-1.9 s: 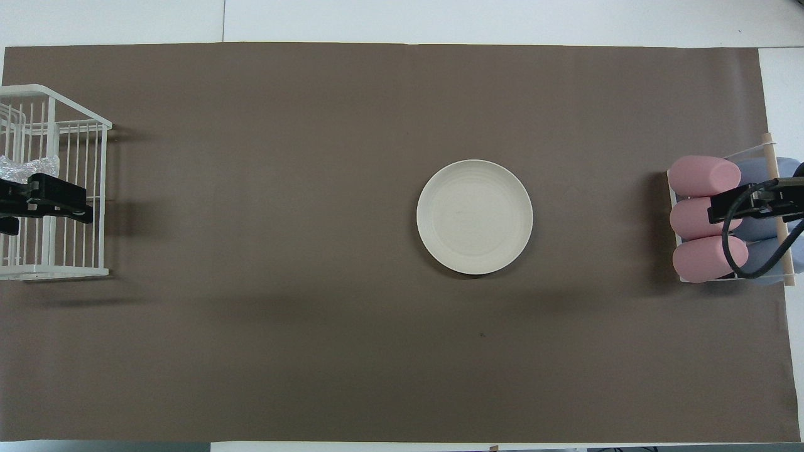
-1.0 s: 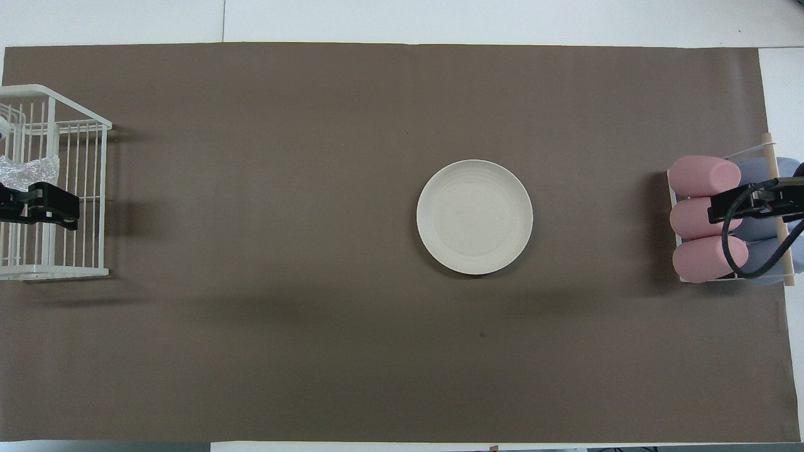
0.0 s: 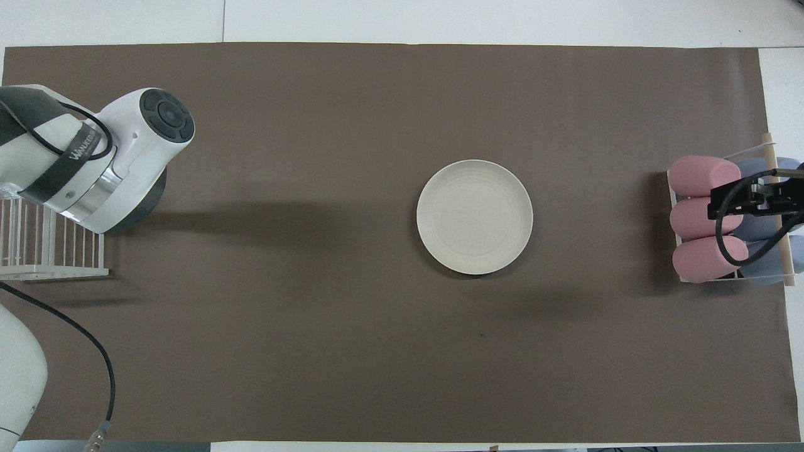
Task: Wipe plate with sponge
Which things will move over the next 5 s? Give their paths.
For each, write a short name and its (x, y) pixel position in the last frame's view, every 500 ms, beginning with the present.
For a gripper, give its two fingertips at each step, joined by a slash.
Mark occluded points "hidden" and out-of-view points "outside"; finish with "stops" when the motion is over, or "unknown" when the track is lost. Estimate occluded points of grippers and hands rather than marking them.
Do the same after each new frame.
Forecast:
silver mesh sponge: hidden hidden hidden hidden (128, 218) (178, 228) (251, 256) (319, 282) (357, 295) stops
robot's left gripper: (79, 191)/(17, 168) (59, 187)/(15, 170) (37, 180)/(34, 179) (32, 178)/(29, 177) (102, 199)/(100, 199) (155, 208)/(154, 209) (221, 249)/(220, 251) (290, 274)/(290, 275) (328, 290)/(328, 290) stops
robot's right gripper: (784, 217)/(713, 210) (770, 233)/(708, 197) (752, 245)/(702, 194) (743, 255)/(703, 197) (711, 263)/(679, 201) (622, 274)/(599, 208) (558, 271)/(543, 203) (524, 278)/(511, 209) (486, 291)/(473, 223) (421, 323)/(407, 260) (389, 330)/(377, 266)

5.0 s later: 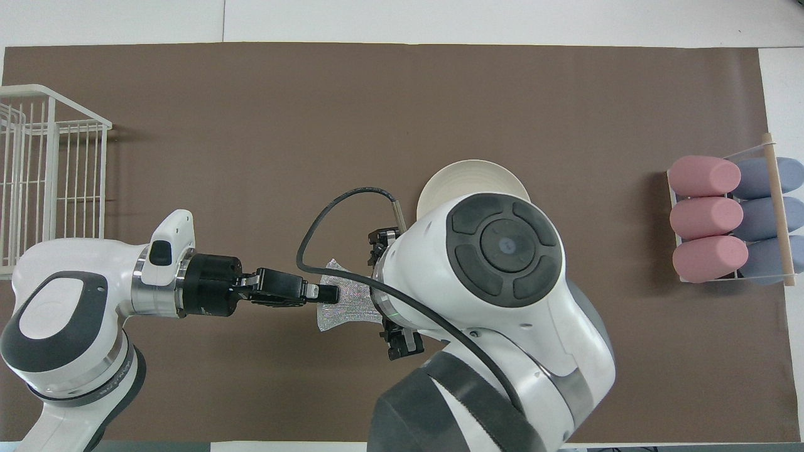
silver mesh sponge: (362, 296) (362, 296) (358, 296) (363, 288) (395, 259) (428, 239) (448, 235) (471, 229) (443, 240) (475, 228) (444, 240)
robot's left gripper: (334, 292)/(334, 293) (334, 293)/(334, 293) (334, 293)/(334, 294) (336, 293)/(336, 296) (325, 287)/(325, 302) (319, 308)/(306, 317) (271, 311)/(241, 315) (218, 305)/(174, 307) (213, 299)/(166, 304) (212, 281)/(163, 292) (214, 275)/(165, 285)
robot's right gripper: (388, 329)/(377, 265) (373, 334)/(365, 270) (371, 310)/(369, 289) (377, 292)/(377, 285) (406, 263)/(405, 256) (444, 239)/(443, 234) (464, 231)/(462, 227) (489, 221)/(487, 216) (456, 237)/(454, 233) (494, 218)/(492, 214) (459, 236)/(457, 232)

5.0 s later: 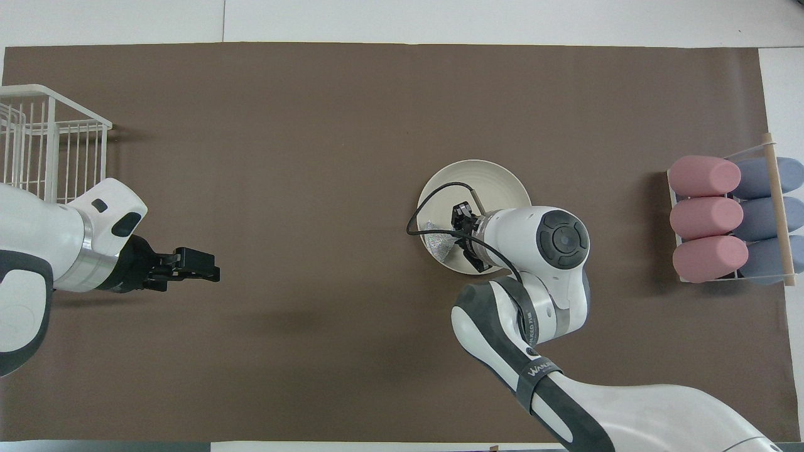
silver mesh sponge: (441, 241) (434, 243) (405, 249) (382, 276) (362, 299) (367, 284) (367, 284) (367, 284) (367, 285) (371, 286) (376, 291)
robot's left gripper: (214, 274)/(165, 284) (213, 272)/(164, 282) (233, 262)/(190, 280) (260, 232)/(237, 265) (284, 222)/(275, 263) (322, 257)/(312, 281) (327, 258)/(322, 272) (371, 277)/(363, 285) (368, 280)/(367, 281) (365, 280)/(364, 281) (359, 287)/(358, 287)
robot's right gripper: (457, 237)/(455, 233) (450, 238)/(448, 234) (425, 243)/(423, 237) (414, 283)/(413, 275) (386, 301)/(385, 293) (396, 285)/(394, 278) (395, 285)/(394, 278) (395, 285)/(394, 278) (395, 285)/(394, 278) (407, 303)/(400, 263) (539, 290)/(494, 236)

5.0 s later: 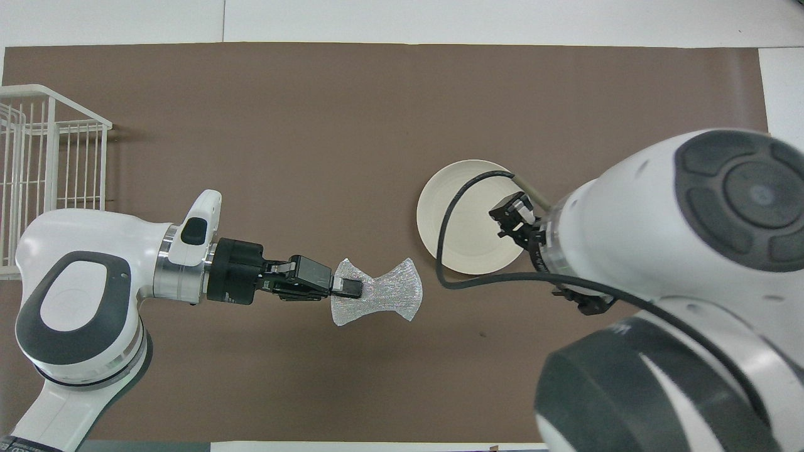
silver mesh sponge: (377, 291) (334, 282) (261, 261) (165, 260) (78, 252) hidden hidden hidden hidden hidden hidden
robot's left gripper: (358, 287)/(357, 288) (317, 276)/(316, 277) (248, 252)/(246, 254) (155, 251)/(152, 252) (61, 239)/(56, 240) outside outside (14, 198)/(10, 198) (23, 196)/(16, 196) (65, 192)/outside (74, 179)/(6, 201)
robot's right gripper: (552, 285)/(504, 233) (692, 214)/(627, 192) (748, 203)/(681, 200) (766, 207)/(700, 208) stops

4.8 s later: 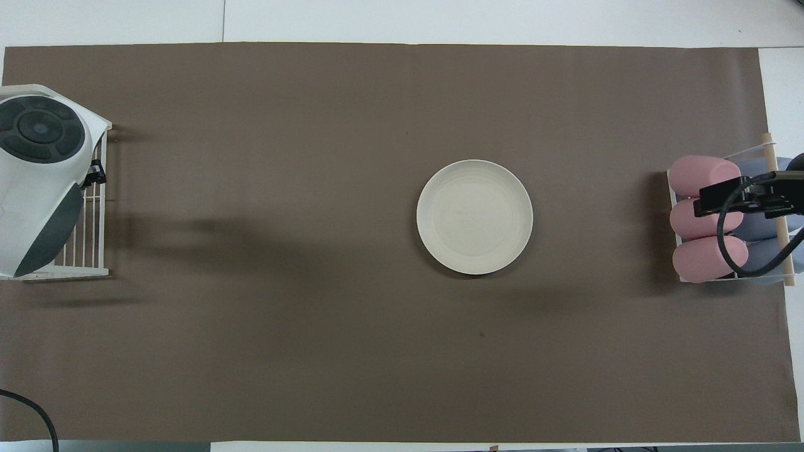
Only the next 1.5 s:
robot's left gripper: (74, 184)/(6, 198) (63, 191)/outside (88, 232)/(21, 251) (80, 215)/(11, 234)

